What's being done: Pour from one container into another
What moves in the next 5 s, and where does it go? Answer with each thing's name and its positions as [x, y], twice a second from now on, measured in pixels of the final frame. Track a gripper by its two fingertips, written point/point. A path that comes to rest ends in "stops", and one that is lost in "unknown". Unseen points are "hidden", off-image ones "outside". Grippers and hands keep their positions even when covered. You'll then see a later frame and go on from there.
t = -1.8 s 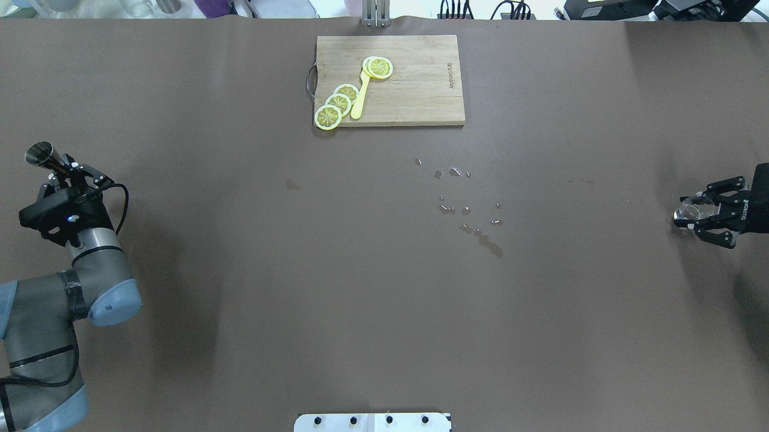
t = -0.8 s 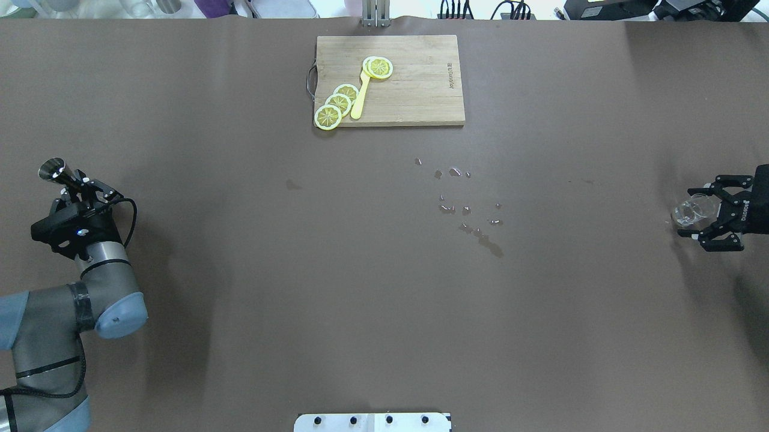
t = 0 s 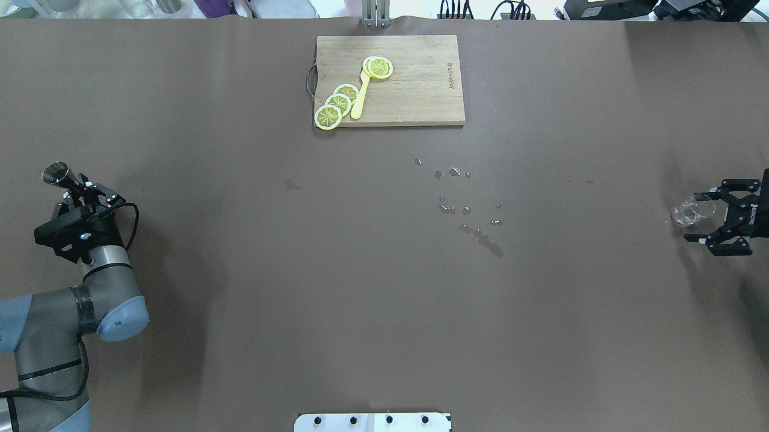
robot's left gripper: [72, 180]/[82, 176] [72, 182]/[87, 175] [68, 184]/[92, 173] [59, 191]/[103, 171] [56, 188]/[101, 167] [38, 185]/[85, 163] [19, 182]/[69, 160] [10, 165]/[68, 148] [42, 156]/[104, 149] [108, 146]/[165, 157] [159, 158]/[205, 183]
robot's right gripper: [684, 236]/[692, 198] [711, 240]/[718, 201] [766, 249]/outside outside outside outside outside outside outside outside outside

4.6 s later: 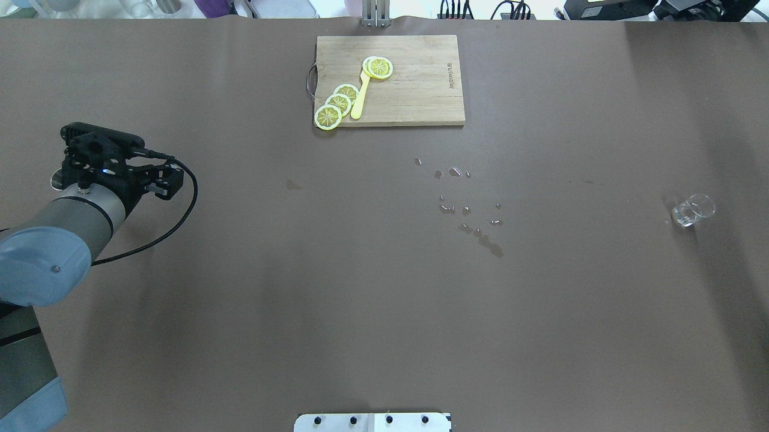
robot's left gripper: [117, 148]/[172, 161] [162, 158]/[207, 184] [150, 125]/[188, 158] [119, 89]/[155, 122] [55, 56]/[89, 90] outside/[7, 101] outside outside outside outside outside

